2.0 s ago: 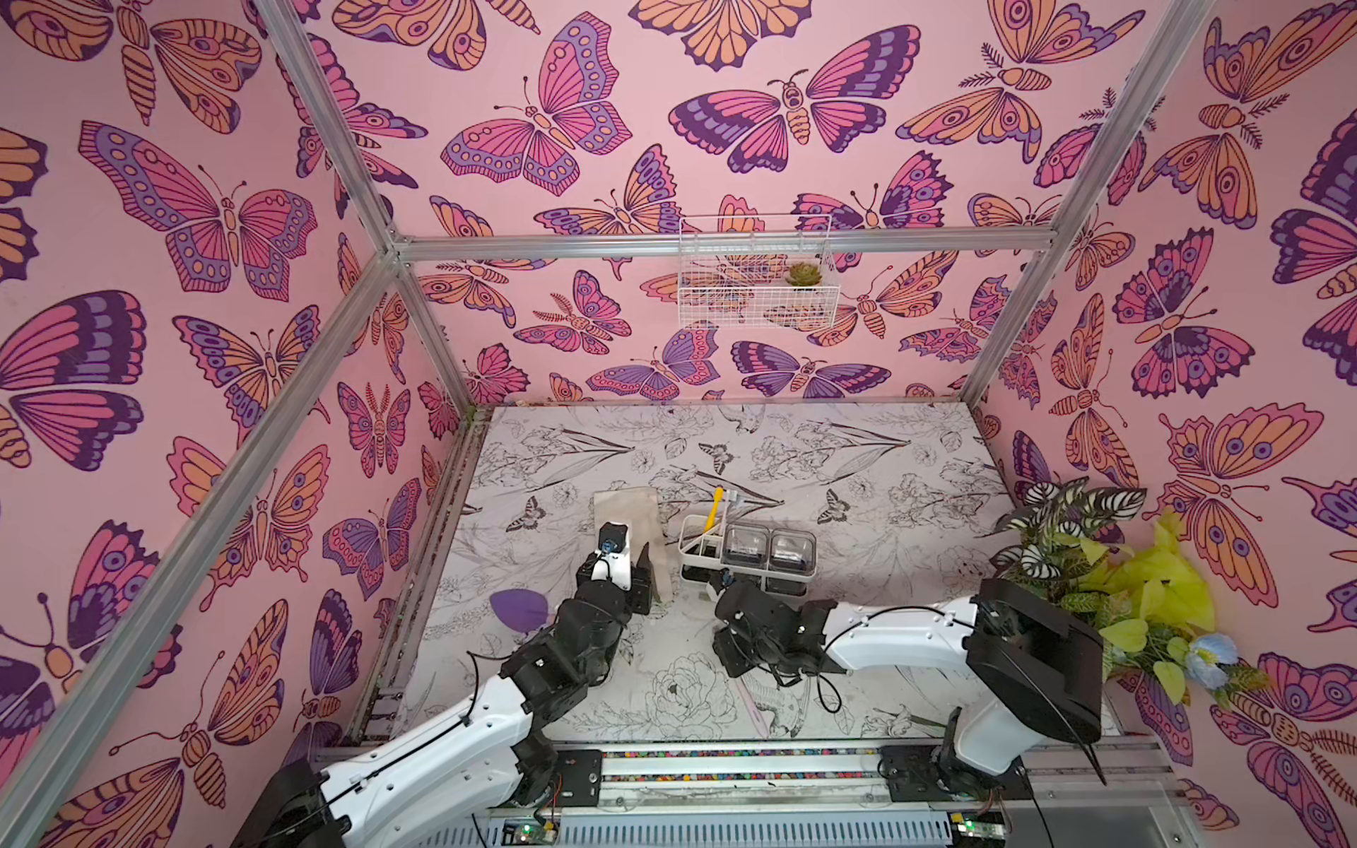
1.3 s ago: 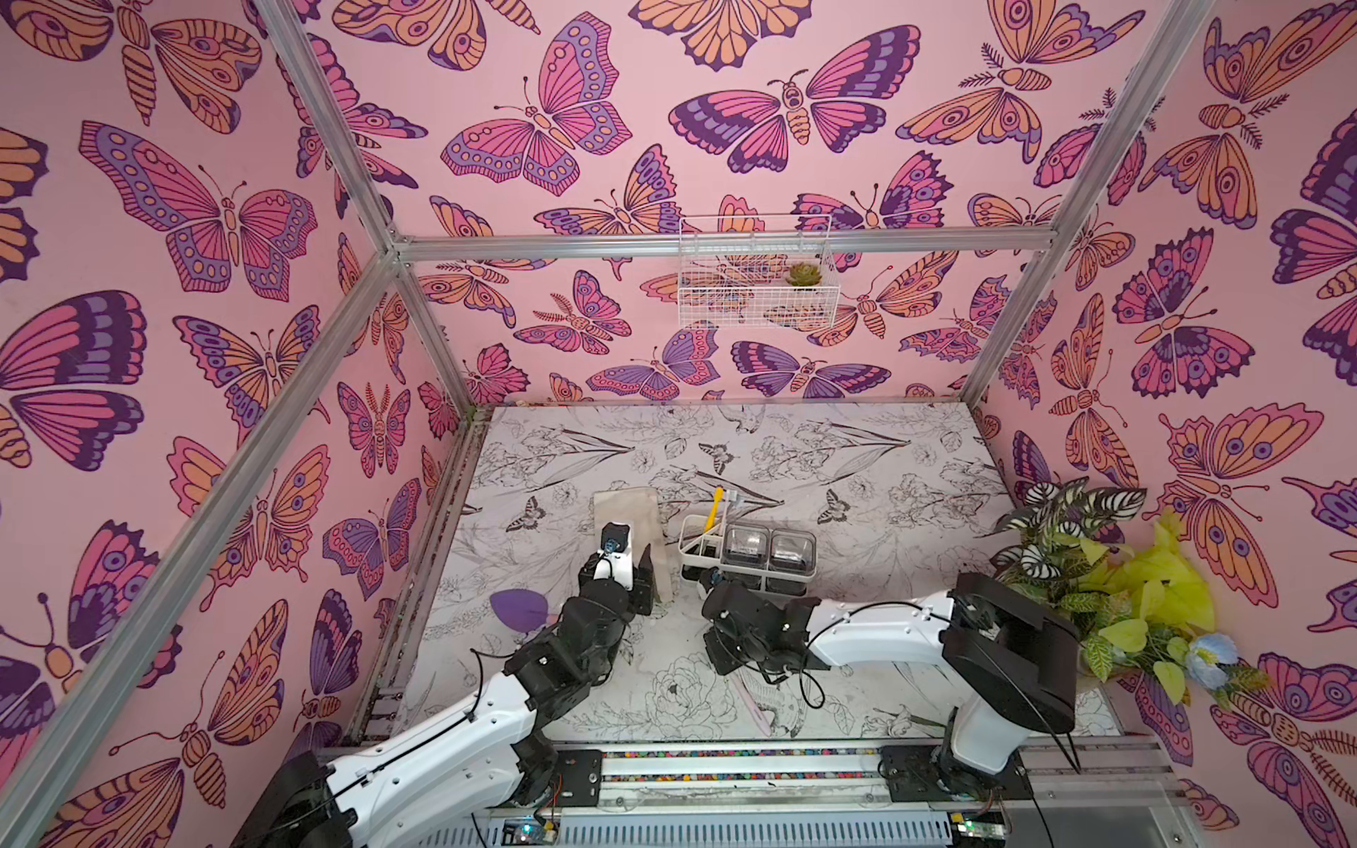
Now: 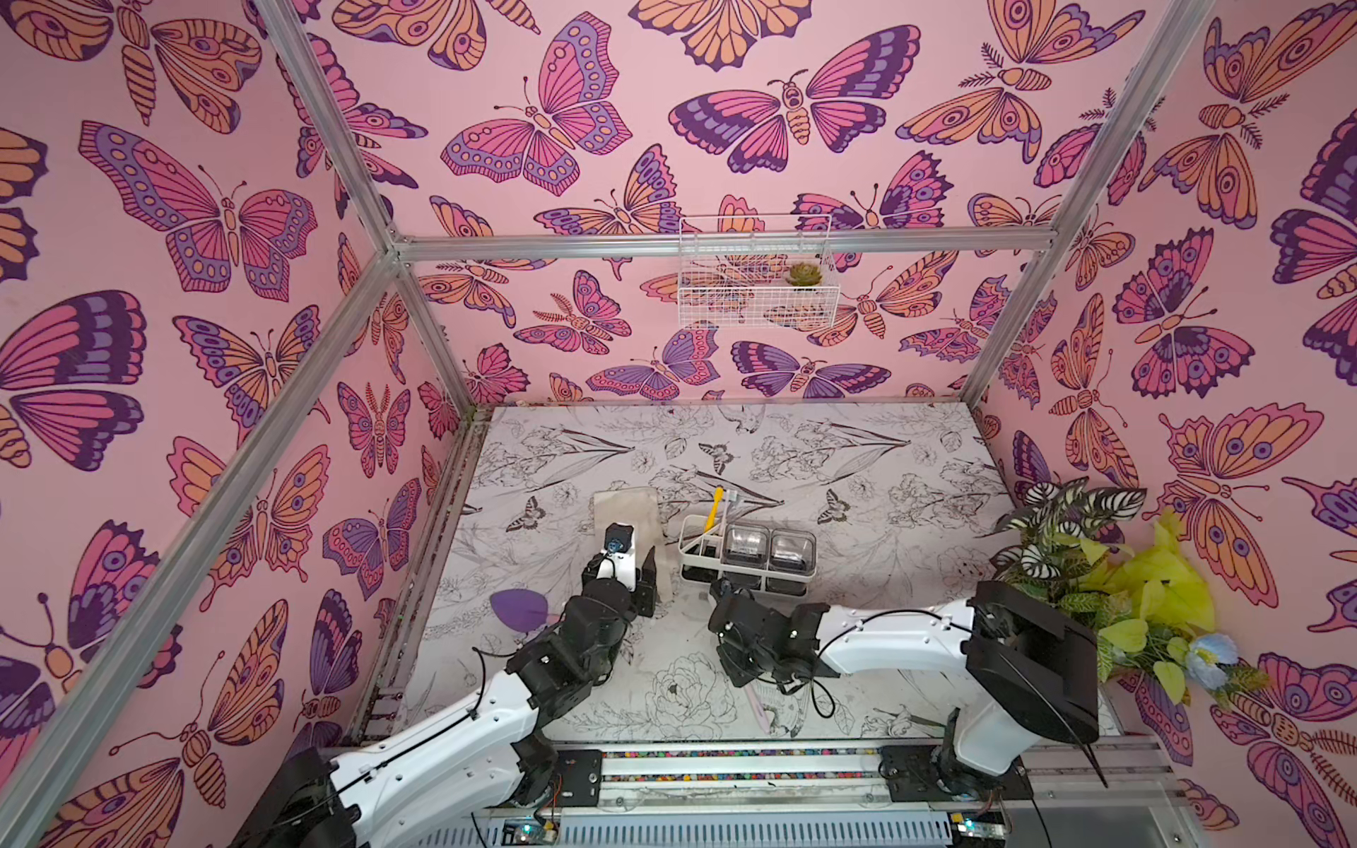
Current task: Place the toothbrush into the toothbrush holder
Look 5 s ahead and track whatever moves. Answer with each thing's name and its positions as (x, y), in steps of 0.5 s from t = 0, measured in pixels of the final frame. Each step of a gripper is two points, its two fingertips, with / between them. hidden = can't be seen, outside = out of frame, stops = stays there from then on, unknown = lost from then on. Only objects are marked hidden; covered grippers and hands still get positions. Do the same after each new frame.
pink toothbrush: (749, 687) (753, 683) (739, 641) (726, 600) (715, 563) (717, 560) (717, 560) (717, 562) (715, 566) (712, 573) (708, 579)
left gripper: (602, 551)/(653, 545) (604, 553)/(657, 547) (638, 556)/(679, 556) (672, 559)/(700, 565) (703, 560)/(720, 571) (711, 551)/(725, 564) (713, 554)/(727, 564) (717, 555)/(725, 562) (715, 555)/(722, 562) (708, 555)/(714, 559) (701, 553)/(707, 557)
right gripper: (734, 672)/(742, 666) (736, 672)/(744, 666) (733, 644)/(741, 638) (730, 616)/(738, 609) (727, 590)/(736, 584) (727, 583)/(736, 577) (727, 583)/(735, 577) (723, 583)/(732, 577) stops

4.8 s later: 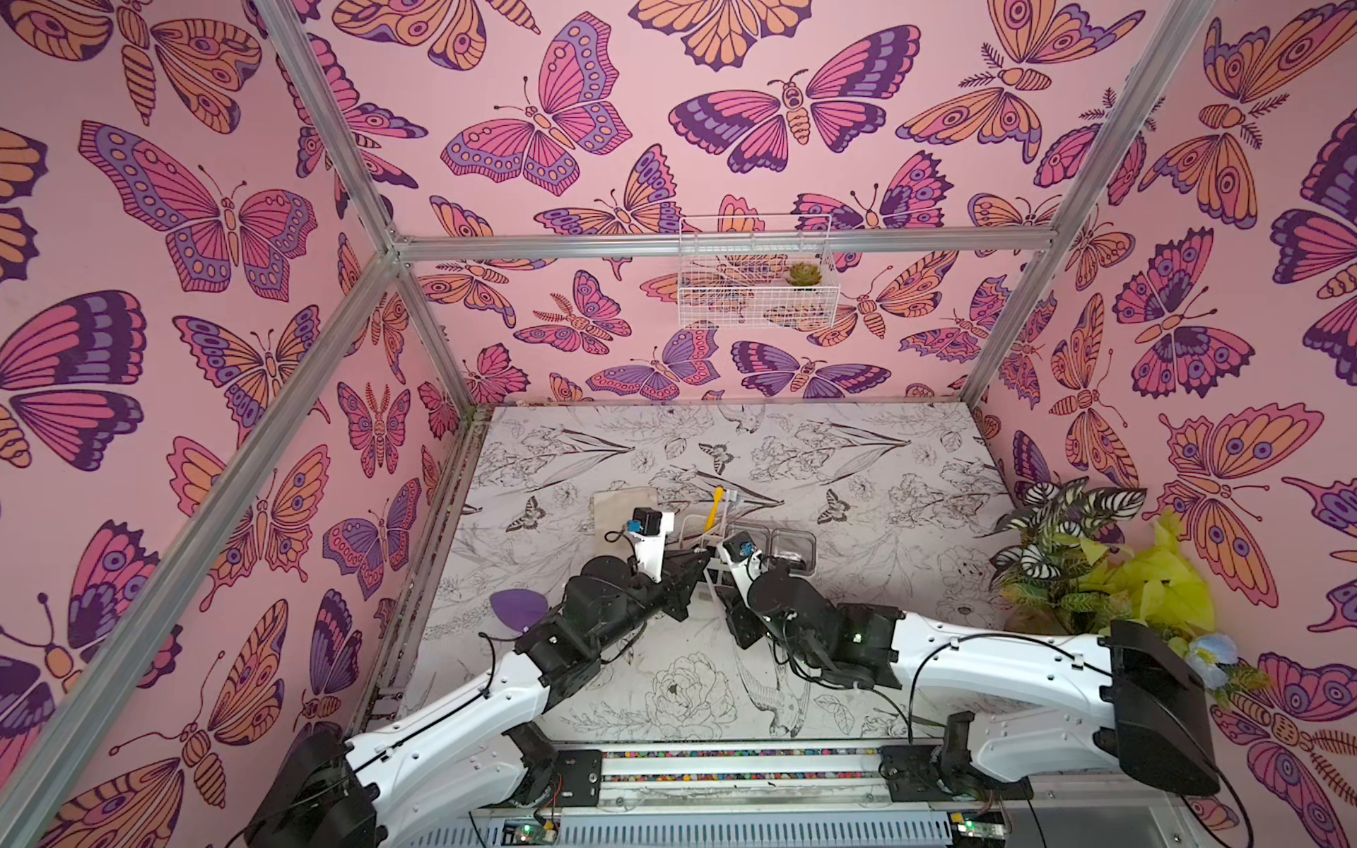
pink toothbrush: (710, 577) (704, 583) (702, 581) (704, 554) (701, 542) (698, 531) (698, 524) (699, 524) (700, 525) hidden hidden
left gripper: (704, 553)/(710, 558) (696, 551)/(702, 556) (692, 540)/(699, 546) (693, 509)/(700, 514) (696, 496)/(703, 501) (696, 480)/(704, 483) (697, 474)/(705, 476) stops
right gripper: (715, 587)/(725, 579) (720, 595)/(745, 577) (792, 579)/(822, 567) (828, 555)/(857, 546) (820, 556)/(844, 546) (815, 560)/(836, 548) stops

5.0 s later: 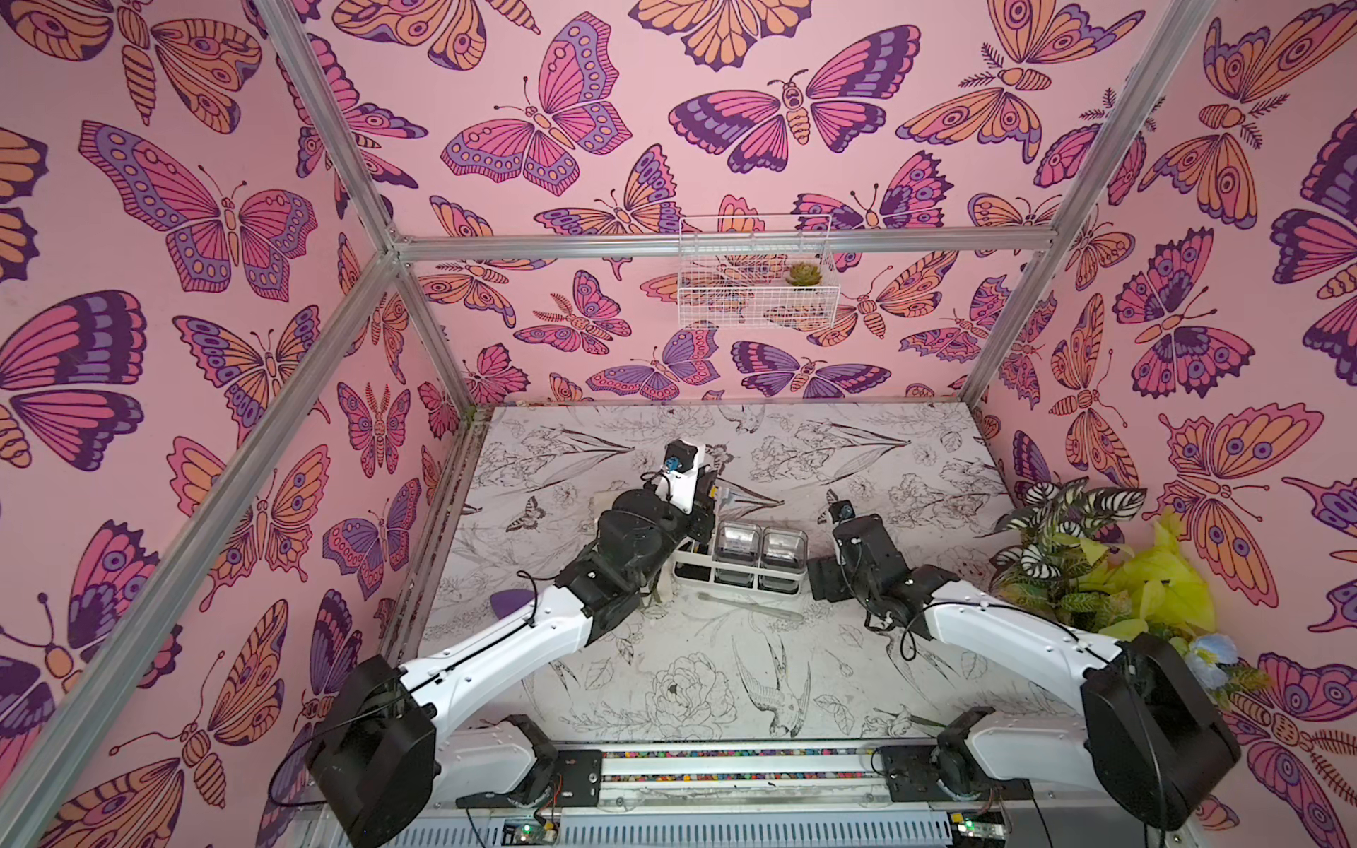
left gripper: (706, 477)/(715, 479) (709, 479)/(718, 481) (710, 479)/(719, 481) (708, 487)/(717, 489) (708, 496)/(717, 498) (708, 497)/(717, 499) (707, 502)/(716, 504) (702, 506)/(715, 509) (691, 503)/(718, 509) (667, 515)/(700, 520) (639, 530)/(677, 535)

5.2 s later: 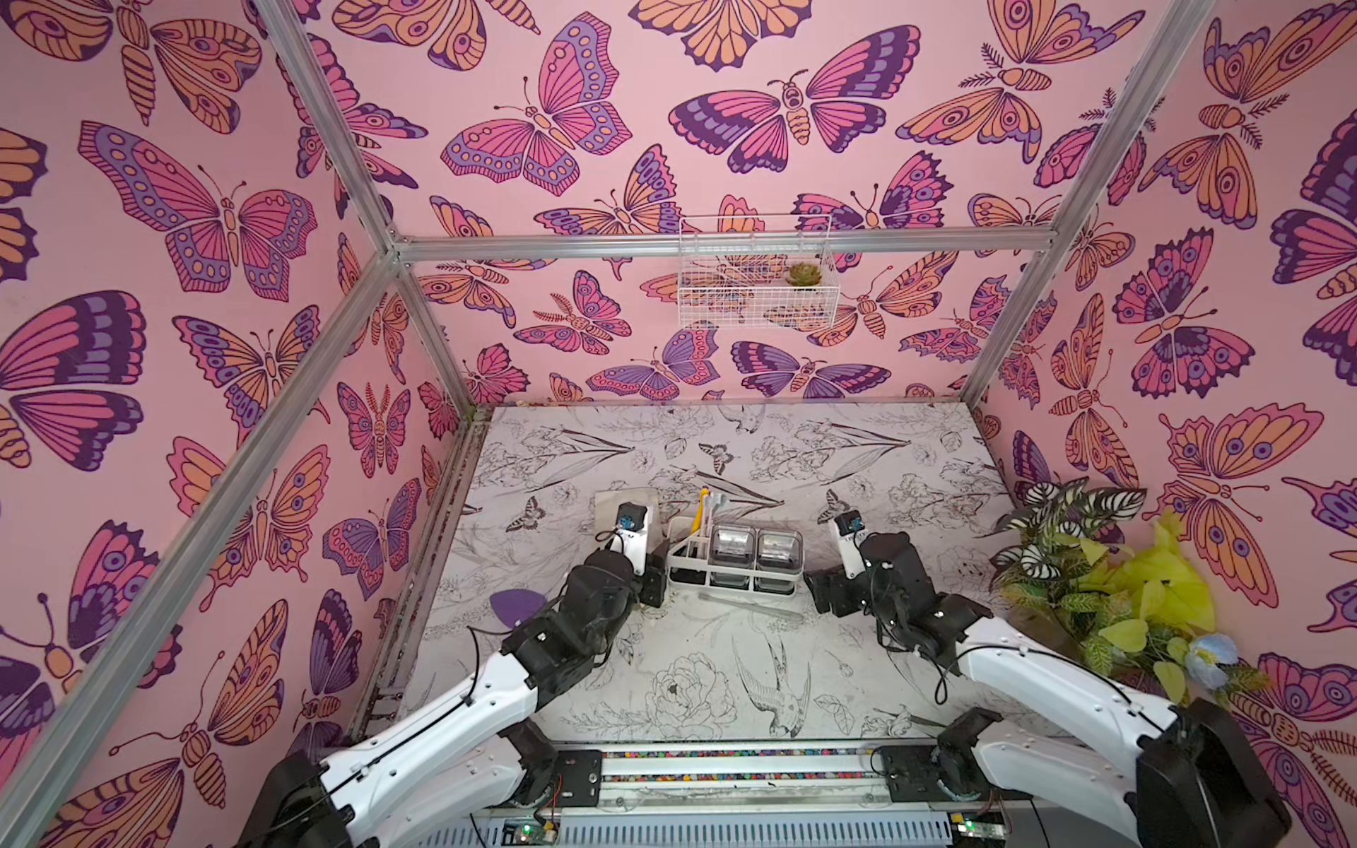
left gripper: (628, 536)/(668, 541) (600, 553)/(651, 553) (604, 558)/(655, 558) (606, 558)/(656, 559) (608, 559)/(657, 561) (608, 560)/(657, 562) (611, 560)/(660, 562) (614, 560)/(662, 563) stops
right gripper: (804, 575)/(833, 560) (776, 619)/(808, 596) (770, 619)/(795, 596) (759, 611)/(783, 590) (748, 603)/(770, 583) (745, 606)/(768, 586) (748, 611)/(771, 591) (761, 613)/(784, 594) (780, 618)/(804, 597) (781, 616)/(803, 596) (779, 606)/(803, 588)

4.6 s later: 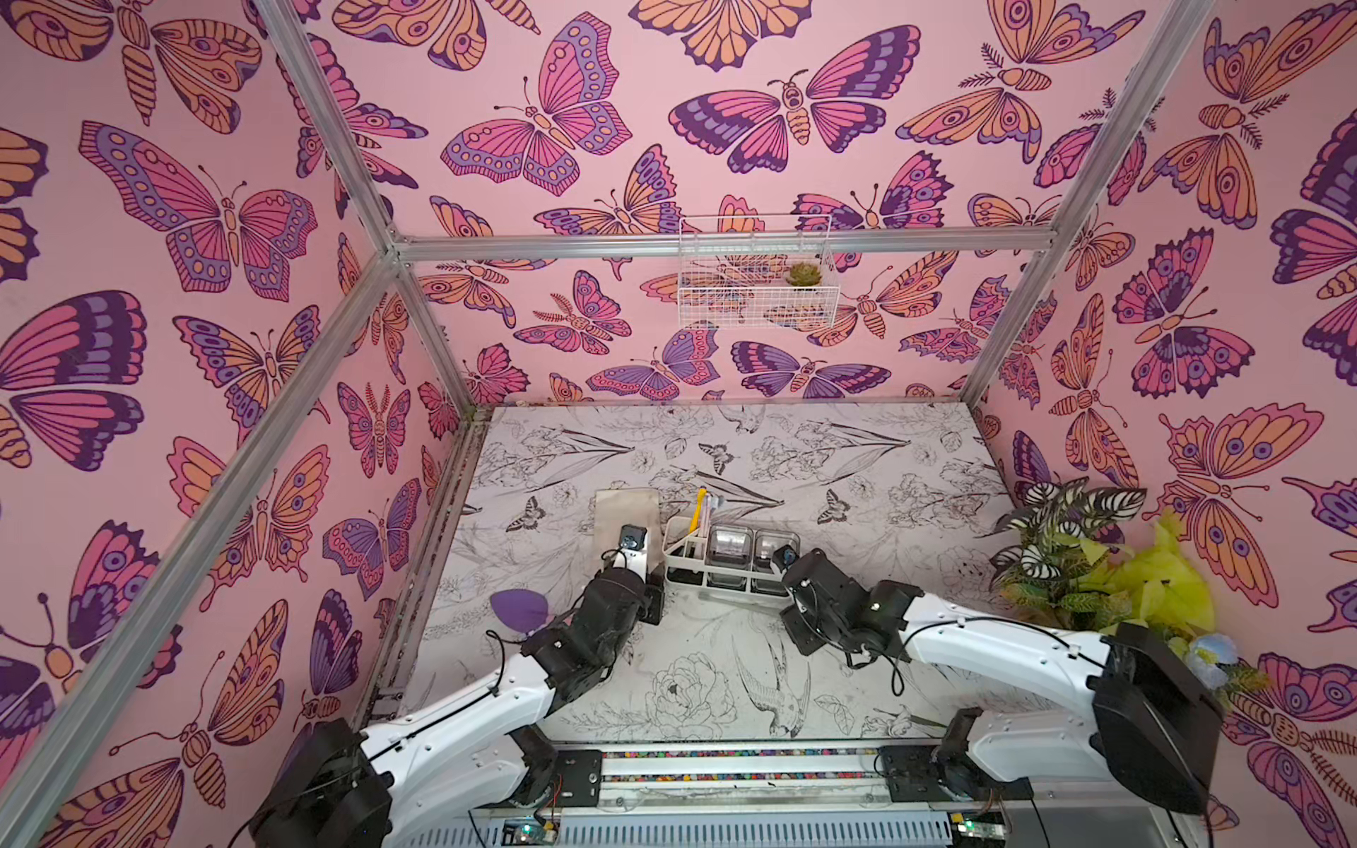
left gripper: (617, 560)/(664, 564) (627, 561)/(672, 567) (637, 563)/(681, 570) (647, 564)/(689, 572) (692, 581)/(722, 594) (723, 591)/(746, 607) (738, 595)/(757, 613) (745, 600)/(759, 616) (749, 606)/(759, 617) (738, 608)/(752, 624) (711, 602)/(734, 618)
right gripper: (780, 615)/(801, 596) (779, 604)/(803, 587) (777, 594)/(804, 577) (776, 583)/(806, 568) (799, 575)/(831, 564) (810, 574)/(844, 563) (816, 576)/(850, 565) (821, 578)/(856, 567) (825, 581)/(861, 568) (816, 590)/(850, 573) (801, 602)/(831, 582)

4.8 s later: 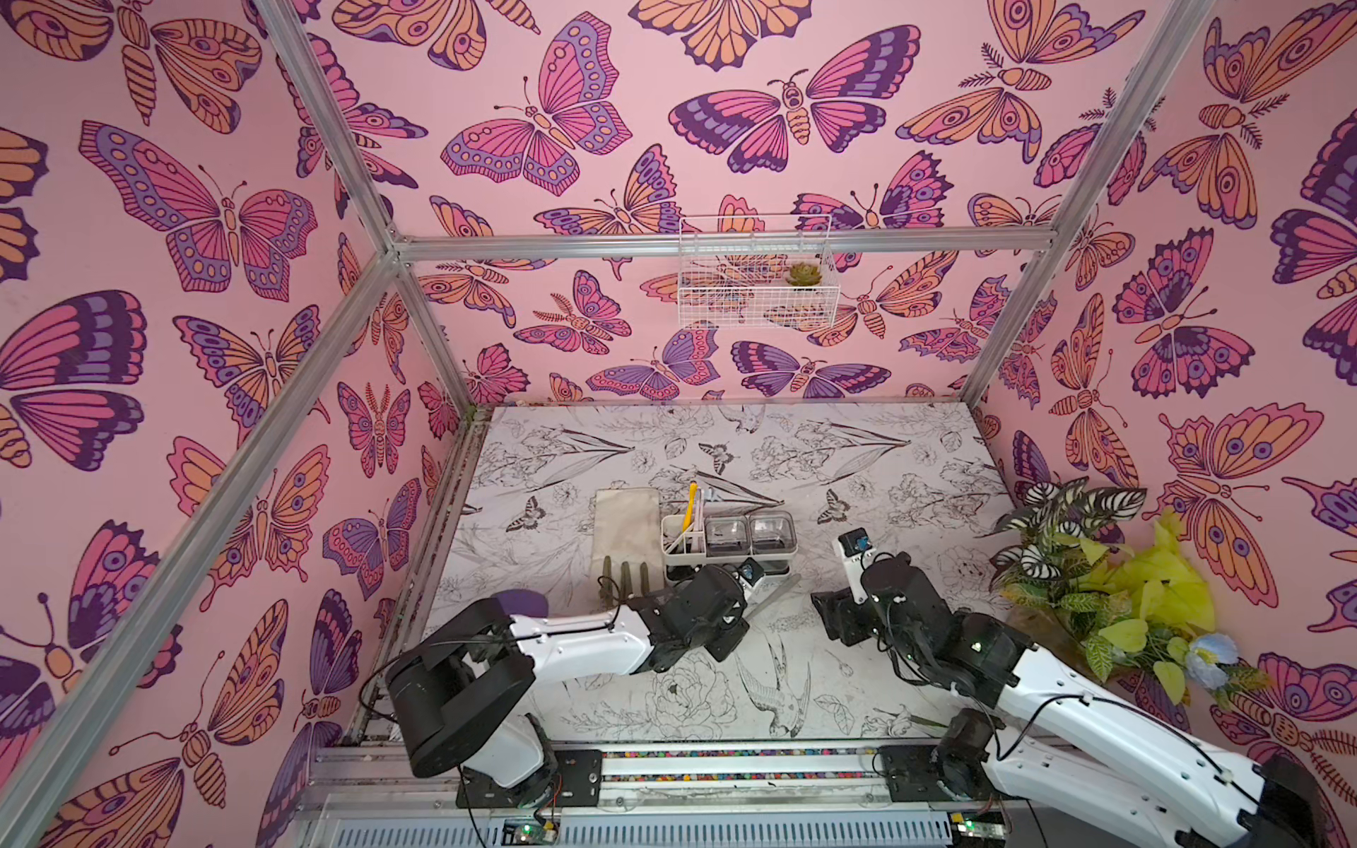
pale green toothbrush: (759, 604) hidden hidden hidden hidden hidden (770, 632) (775, 631) (769, 612) (749, 572) (734, 555)
left gripper: (732, 608)/(749, 628) (681, 593)/(713, 604) (630, 577)/(677, 580) (597, 567)/(652, 565) (591, 566)/(646, 564) (589, 565)/(644, 564) (587, 564)/(642, 564) (589, 565)/(645, 564) (605, 563)/(658, 564) (640, 555)/(685, 564) (670, 541)/(703, 557)
right gripper: (810, 596)/(844, 577) (786, 610)/(812, 590) (763, 625)/(780, 603) (747, 636)/(759, 613) (744, 640)/(754, 617) (740, 638)/(751, 618) (738, 635)/(746, 622) (735, 623)/(741, 615) (738, 603)/(745, 595) (753, 579)/(761, 572) (755, 568)/(763, 562)

